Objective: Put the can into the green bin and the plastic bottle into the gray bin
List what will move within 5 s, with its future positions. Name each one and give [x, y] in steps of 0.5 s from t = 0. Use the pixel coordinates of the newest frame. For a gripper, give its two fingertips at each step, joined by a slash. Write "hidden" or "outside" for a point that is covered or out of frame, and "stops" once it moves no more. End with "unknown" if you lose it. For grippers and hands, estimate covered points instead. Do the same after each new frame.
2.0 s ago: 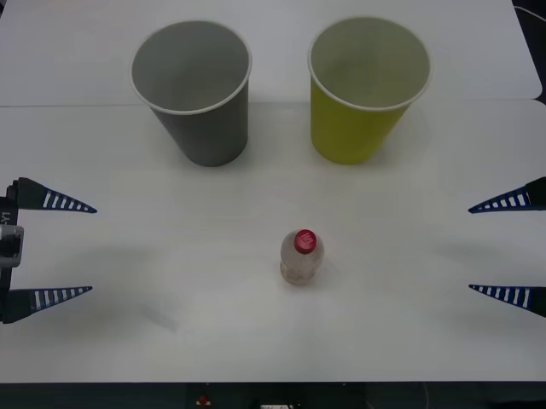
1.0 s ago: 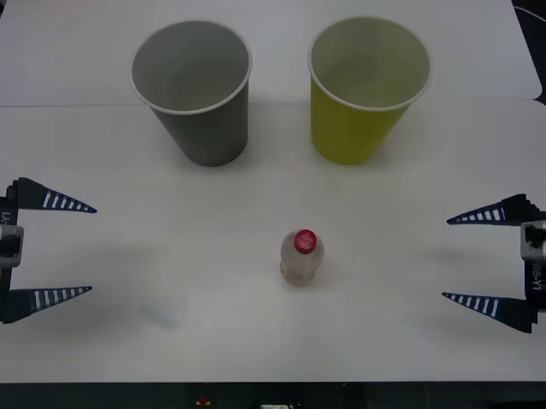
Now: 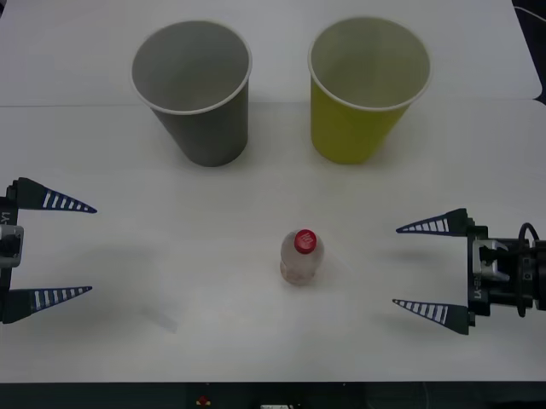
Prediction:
clear plastic bottle with red cap: [302, 258] [302, 258] [302, 258] [302, 258] [302, 258] [305, 254] [310, 247] [321, 231] [332, 215] [333, 186] [315, 149]
robot's right gripper: [398, 298]/[400, 234] [364, 294]/[369, 234] [331, 292]/[337, 234] [297, 288]/[305, 232] [285, 279]/[291, 235] [289, 262]/[291, 248] [294, 258]/[297, 245] [314, 247]/[317, 233] [322, 230]/[327, 217] [318, 202]/[324, 190] [305, 168]/[311, 155]

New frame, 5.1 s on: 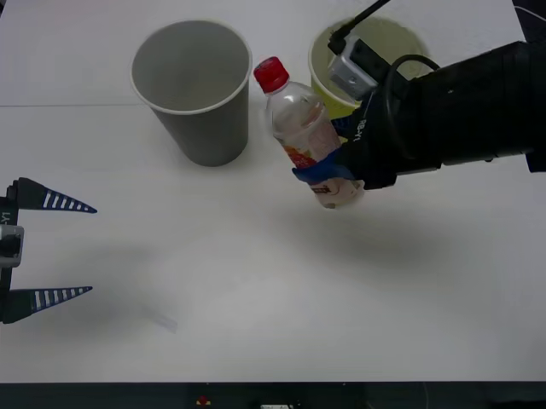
clear plastic bottle with red cap: [310, 139] [266, 101] [222, 64] [188, 38] [172, 38] [180, 71] [188, 84] [195, 94] stops
robot's right gripper: [295, 156]/[301, 142] [257, 118]/[263, 104] [211, 70]/[219, 58] [174, 47]/[182, 35] [163, 47]/[171, 36] [155, 58]/[177, 28] [150, 61]/[184, 13] [204, 74]/[231, 21] [278, 131]/[296, 66] [348, 195]/[358, 120] [422, 254]/[415, 171]

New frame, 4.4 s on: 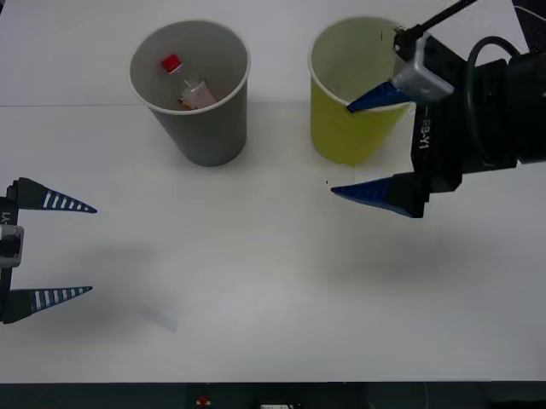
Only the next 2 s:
robot's right gripper: [335, 183]/[349, 109] [409, 245]/[405, 164] [452, 278]/[442, 195] [470, 282]/[460, 202] [473, 276]/[465, 197]

